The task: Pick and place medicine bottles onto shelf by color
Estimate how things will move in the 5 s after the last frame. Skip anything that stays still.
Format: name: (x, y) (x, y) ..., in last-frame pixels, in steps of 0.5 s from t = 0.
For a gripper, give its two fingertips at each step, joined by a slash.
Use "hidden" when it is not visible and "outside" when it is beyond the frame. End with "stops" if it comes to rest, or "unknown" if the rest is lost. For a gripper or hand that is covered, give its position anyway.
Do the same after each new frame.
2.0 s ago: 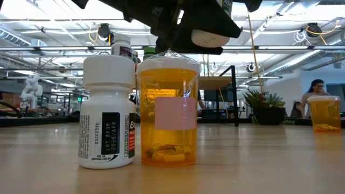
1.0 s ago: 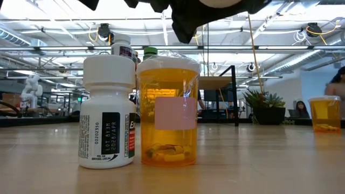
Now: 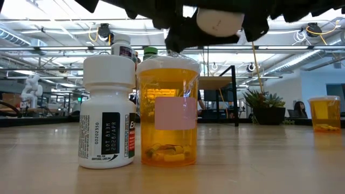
white aspirin bottle with green label: (222, 8) (233, 68) (224, 42) (218, 45) (221, 56) (219, 61) (218, 61) (215, 57) (213, 54) (200, 38) (190, 25)
robot's left gripper: (237, 37)/(249, 8) (211, 74)/(229, 58) (213, 69)/(231, 54) (212, 67)/(228, 53) (213, 48)/(229, 29) (215, 16)/outside (206, 32)/(221, 19) (213, 34)/(230, 21) (215, 36)/(226, 27) (197, 17)/(204, 10) (189, 20)/(192, 17)
robot's right gripper: (231, 2)/(218, 21) (233, 80)/(232, 82) (225, 51)/(222, 59) (218, 60)/(218, 63) (224, 76)/(224, 75) (219, 76)/(220, 75) (218, 75)/(220, 75) (214, 70)/(216, 71) (213, 71)/(216, 72) (223, 33)/(229, 35) (231, 46)/(240, 46)

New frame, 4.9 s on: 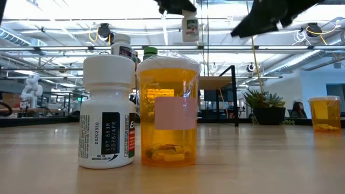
wooden shelf with black frame: (169, 93) (169, 93) (169, 93) (168, 93) (164, 92) (155, 92) (154, 92) (157, 92) (161, 93) stops
white bottle with purple label: (121, 56) (121, 56) (121, 56) (121, 56) (117, 55) (108, 55) (108, 55) (110, 56) (115, 56) stops
green-capped bottle: (150, 61) (150, 61) (150, 61) (150, 61) (146, 61) (138, 60) (136, 60) (139, 61) (144, 61) stops
robot's left gripper: (191, 14)/(195, 11) (187, 53)/(190, 51) (183, 65)/(186, 63) (180, 66)/(183, 65) (179, 66)/(182, 65) (167, 37)/(171, 34) (156, 6)/(159, 2) outside outside outside (139, 24)/(141, 23)
robot's right gripper: (231, 36)/(239, 37) (230, 69)/(240, 69) (227, 71)/(237, 70) (223, 68)/(233, 67) (222, 69)/(232, 68) (216, 67)/(222, 69) (214, 62)/(219, 64) (217, 67)/(225, 65) (219, 70)/(227, 66) (212, 59)/(220, 56) (218, 14)/(213, 29)

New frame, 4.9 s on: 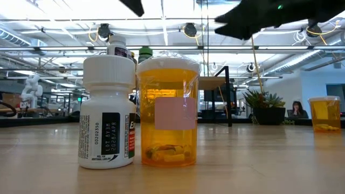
white Excedrin bottle: (108, 112) (108, 112) (108, 112) (108, 111) (108, 110) (123, 65) (116, 53) (112, 52) (108, 54) (94, 3) hidden
robot's left gripper: (142, 17)/(144, 15) (124, 40)/(126, 36) (69, 66)/(50, 38) (60, 108)/(39, 95) (61, 104)/(40, 87) (83, 81)/(68, 63) (106, 59)/(97, 49) (122, 69)/(120, 64) (119, 72)/(116, 68) outside outside
robot's right gripper: (213, 22)/(214, 32) outside/(207, 6) outside/(145, 8) (103, 62)/(108, 84) (102, 74)/(104, 83) (117, 41)/(126, 50) (119, 32)/(130, 41) (109, 36)/(121, 47) (105, 25)/(120, 41) outside outside

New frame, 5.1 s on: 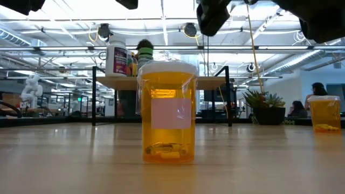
robot's left gripper: outside outside outside outside outside outside outside outside outside outside (172, 53)/(169, 43)
robot's right gripper: outside outside outside outside outside outside outside outside outside outside (165, 17)/(163, 37)

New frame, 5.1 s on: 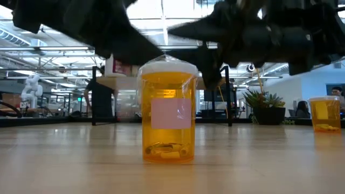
white Excedrin bottle: (129, 98) (136, 126) (131, 125) (131, 125) (130, 125) (127, 123) (143, 49) (174, 0) (195, 1) (198, 8) (204, 34)
robot's left gripper: (168, 64)/(165, 56) (149, 111)/(145, 114) (132, 83)/(138, 70) (128, 107)/(144, 89) (125, 144)/(145, 127) (125, 143)/(136, 135) (165, 35)/(169, 20) outside outside outside (191, 15)/outside
robot's right gripper: (167, 34)/(165, 52) (171, 82)/(173, 92) (163, 101)/(170, 112) (176, 86)/(185, 96) (191, 71)/(198, 83) (192, 71)/(200, 83) (198, 30)/(199, 54) outside outside/(189, 14) outside/(190, 15) (200, 49)/(204, 55)

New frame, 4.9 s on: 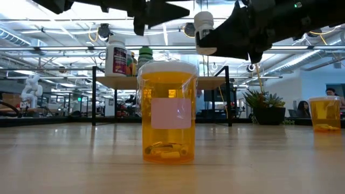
white Excedrin bottle: (205, 33) (203, 36) (200, 38) (199, 40) (199, 43) (200, 46) (196, 40) (190, 27) (175, 55) hidden hidden
robot's left gripper: (190, 12)/outside (195, 27)/(207, 7) (196, 38)/(205, 21) (194, 40)/(203, 26) (201, 46)/(210, 29) (194, 48)/(204, 34) (196, 45)/(202, 38) (189, 30)/(191, 25) (175, 51)/(176, 50) (175, 67)/(175, 66) (174, 68)/(175, 67)
robot's right gripper: (199, 45)/(204, 53) (196, 51)/(200, 57) (195, 51)/(199, 57) (195, 55)/(199, 61) (196, 59)/(200, 64) (196, 60)/(199, 65) (196, 62)/(200, 66) (206, 48)/(213, 53) (212, 82)/(220, 81) (202, 86)/(210, 84) (202, 72)/(211, 73)

